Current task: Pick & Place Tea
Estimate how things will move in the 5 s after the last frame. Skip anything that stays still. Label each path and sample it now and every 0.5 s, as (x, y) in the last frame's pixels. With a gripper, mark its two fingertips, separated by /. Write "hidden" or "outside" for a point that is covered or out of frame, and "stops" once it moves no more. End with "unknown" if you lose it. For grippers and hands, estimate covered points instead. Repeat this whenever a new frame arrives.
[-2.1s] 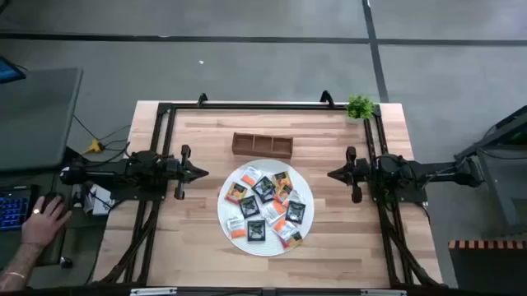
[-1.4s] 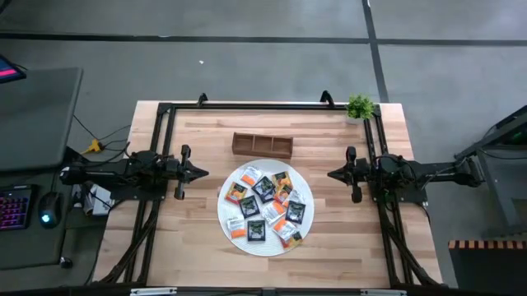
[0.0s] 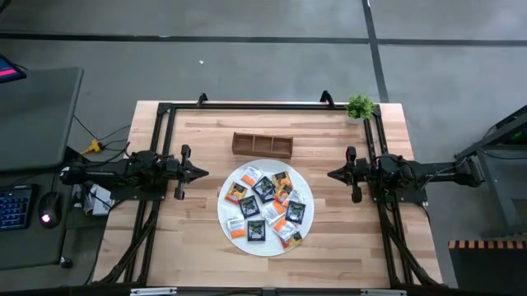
robot's right gripper: (327, 175)/(327, 175) (327, 175)/(327, 175) (327, 175)/(327, 175) (327, 175)/(327, 175) (327, 176)/(327, 176) (331, 162)/(331, 162) (321, 164)/(321, 164) (314, 185)/(314, 185) (304, 207)/(304, 197) (301, 212)/(304, 197) (300, 214)/(303, 200)

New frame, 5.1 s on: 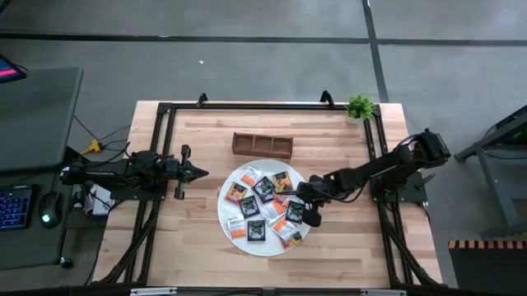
black tea bag: (295, 212) (294, 213) (294, 215) (293, 216) (292, 217) (290, 218) (290, 217) (289, 211) (286, 198) (279, 179) (272, 155)
robot's right gripper: (300, 216)/(303, 201) (298, 217)/(301, 203) (297, 218)/(300, 204) (298, 220)/(301, 207) (298, 219)/(300, 209) (297, 217)/(299, 210) (298, 212)/(298, 211) (297, 209)/(297, 209) (294, 201)/(294, 201) (288, 174)/(288, 174) (279, 151)/(279, 151)

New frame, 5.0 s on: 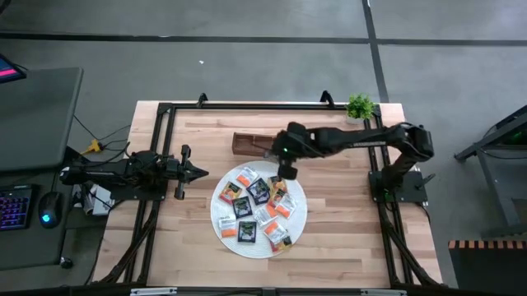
black tea bag: (272, 155) (263, 142) stops
robot's right gripper: (279, 151)/(279, 151) (268, 139)/(268, 139) (268, 137)/(268, 137) (271, 134)/(271, 134) (270, 137)/(270, 135) (271, 134)/(272, 128) (274, 135)/(277, 123) (272, 178)/(276, 167) (266, 191)/(272, 187) stops

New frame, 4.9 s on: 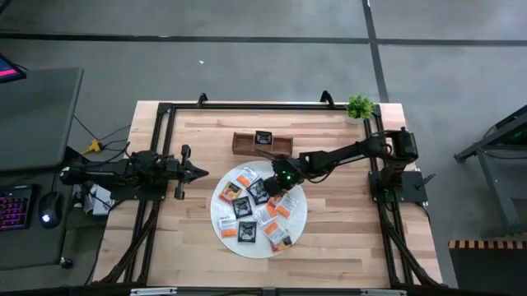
black tea bag: (258, 189) (258, 189) (258, 189) (258, 189) (258, 189) (257, 189) (257, 189) (256, 188) (261, 170) (264, 153) (263, 146)
robot's right gripper: (267, 192)/(275, 189) (264, 192)/(272, 188) (264, 191)/(272, 188) (260, 191)/(269, 188) (261, 193)/(270, 190) (264, 191)/(269, 189) (267, 192)/(267, 191) (266, 188)/(266, 188) (266, 176)/(266, 176) (272, 153)/(272, 153) (272, 140)/(272, 140)

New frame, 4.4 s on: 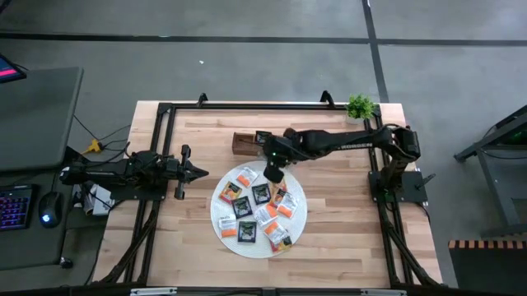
black tea bag: (264, 155) (263, 147) (261, 140) stops
robot's right gripper: (272, 157)/(272, 157) (273, 141)/(273, 141) (270, 136)/(270, 136) (271, 139)/(271, 139) (271, 135)/(271, 135) (271, 134)/(271, 132) (269, 135)/(271, 127) (279, 168)/(280, 159) (294, 192)/(293, 184) (295, 198)/(294, 190) (290, 199)/(290, 191)

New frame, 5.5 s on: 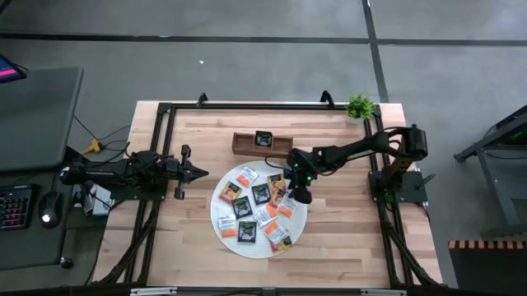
white and orange tea bag: (287, 206) (287, 206) (287, 206) (287, 204) (283, 193) (281, 171) (280, 150) (279, 144) stops
robot's right gripper: (288, 198)/(288, 190) (287, 200)/(287, 192) (287, 197)/(287, 192) (286, 195)/(286, 195) (289, 187)/(289, 187) (289, 154)/(289, 154) (282, 140)/(282, 140) (279, 133)/(279, 133) (281, 137)/(281, 137) stops

